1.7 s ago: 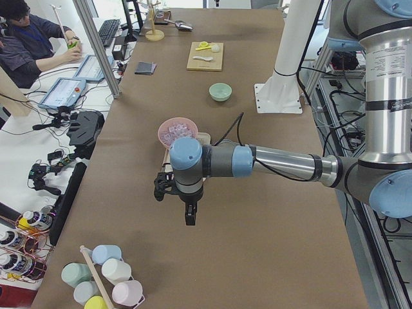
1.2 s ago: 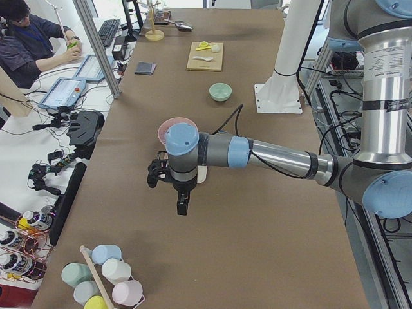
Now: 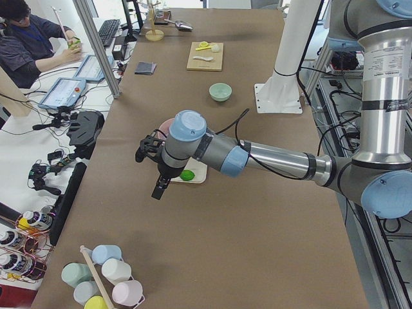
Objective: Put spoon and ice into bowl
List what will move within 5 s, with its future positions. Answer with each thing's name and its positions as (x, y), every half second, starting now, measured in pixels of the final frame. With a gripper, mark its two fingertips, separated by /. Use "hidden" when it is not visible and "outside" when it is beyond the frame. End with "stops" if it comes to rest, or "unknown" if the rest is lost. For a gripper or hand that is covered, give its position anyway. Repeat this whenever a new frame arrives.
robot's left gripper: (155, 193)/(166, 173) (158, 173)/(170, 156) (169, 145)/(178, 129) (174, 131)/(182, 117) (175, 131)/(182, 119) (176, 133)/(183, 122) (175, 132)/(182, 121) (175, 132)/(181, 122) (175, 131)/(180, 123) (175, 130)/(179, 124) (176, 126)/(179, 123)
robot's right gripper: (200, 4)/outside (197, 17)/(193, 12) (197, 30)/(194, 25) (197, 43)/(196, 37) (198, 46)/(197, 40) stops

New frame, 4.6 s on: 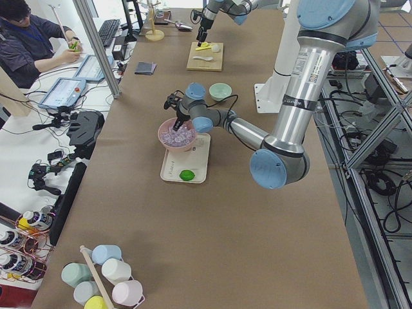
clear ice cube: (175, 131) (177, 122) (180, 112) (193, 103) (212, 94) (219, 93) (220, 96) (221, 97) hidden hidden (221, 97)
robot's left gripper: (175, 130)/(179, 124) (177, 124)/(179, 121) (178, 112)/(180, 109) (190, 101)/(191, 97) (211, 89)/(211, 85) (221, 91)/(221, 87) (221, 94)/(223, 83) (212, 86)/(216, 72) (182, 110)/(188, 96) (160, 145)/(170, 130) (157, 150)/(168, 135)
robot's right gripper: (198, 46)/(197, 40) (198, 46)/(197, 40) (198, 46)/(197, 40) (198, 48)/(197, 42) (195, 50)/(195, 42) (193, 51)/(193, 43) (192, 51)/(193, 42) (191, 52)/(192, 44) (190, 54)/(192, 46) (194, 57)/(196, 50) (196, 58)/(198, 53)

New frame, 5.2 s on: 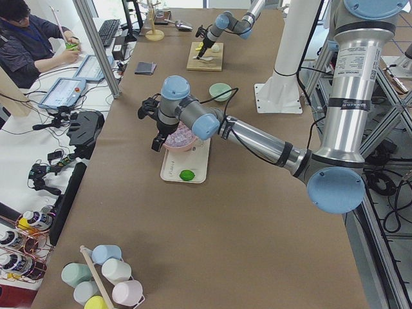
white spoon: (203, 59) (203, 58) (203, 58) (202, 58) (204, 64) (209, 74) (215, 85) (217, 89) stops
robot's left gripper: (157, 150)/(168, 135) (157, 150)/(168, 135) (157, 151)/(168, 135) (157, 155)/(168, 139) (149, 174)/(161, 157) (141, 200)/(156, 182) (141, 204)/(156, 186) (141, 203)/(155, 185) (149, 203)/(162, 184) (167, 221)/(177, 200) (170, 224)/(179, 202)
robot's right gripper: (197, 59)/(199, 54) (198, 60)/(200, 56) (198, 59)/(199, 57) (197, 58)/(197, 57) (197, 63)/(198, 62) (206, 74)/(207, 73) (211, 82)/(212, 81) (212, 83)/(216, 78) (200, 71)/(204, 63) (188, 48)/(188, 39) (190, 21)/(186, 14)

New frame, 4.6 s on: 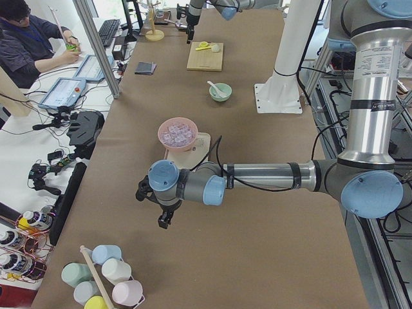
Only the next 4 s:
robot's left gripper: (169, 222)/(178, 201) (171, 226)/(180, 204) (169, 236)/(180, 213) (180, 239)/(191, 216) (185, 237)/(195, 214) (185, 238)/(196, 215) (187, 239)/(197, 216) stops
robot's right gripper: (187, 40)/(186, 31) (193, 16)/(188, 9) (207, 5)/outside (214, 8)/(211, 2) stops

